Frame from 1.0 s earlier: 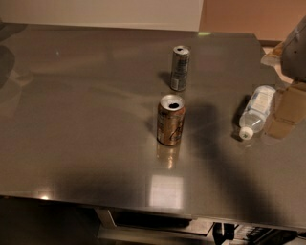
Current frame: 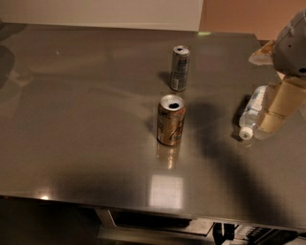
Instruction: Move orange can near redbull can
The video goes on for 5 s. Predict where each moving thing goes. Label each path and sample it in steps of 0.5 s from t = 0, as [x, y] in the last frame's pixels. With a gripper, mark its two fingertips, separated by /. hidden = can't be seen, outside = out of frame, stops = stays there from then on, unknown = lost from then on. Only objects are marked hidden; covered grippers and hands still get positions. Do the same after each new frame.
orange can: [171, 120] [171, 120] [171, 120] [171, 120] [171, 120] [171, 119] [173, 116] [175, 112] [183, 100] [190, 89] [192, 84]
robot gripper: [258, 137]/[250, 60] [234, 140]/[229, 67] [211, 143]/[208, 75] [192, 146]/[191, 81] [182, 150]/[183, 85] [175, 148]/[177, 89] [172, 135]/[176, 92] [170, 122]/[175, 95] [175, 105]/[182, 85] [182, 92]/[189, 74] [183, 87]/[191, 71]

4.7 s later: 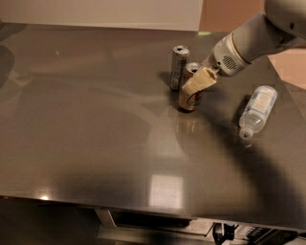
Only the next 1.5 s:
robot gripper: [184, 89]/[191, 72] [183, 86]/[191, 70] [182, 89]/[191, 66] [181, 95]/[190, 60]

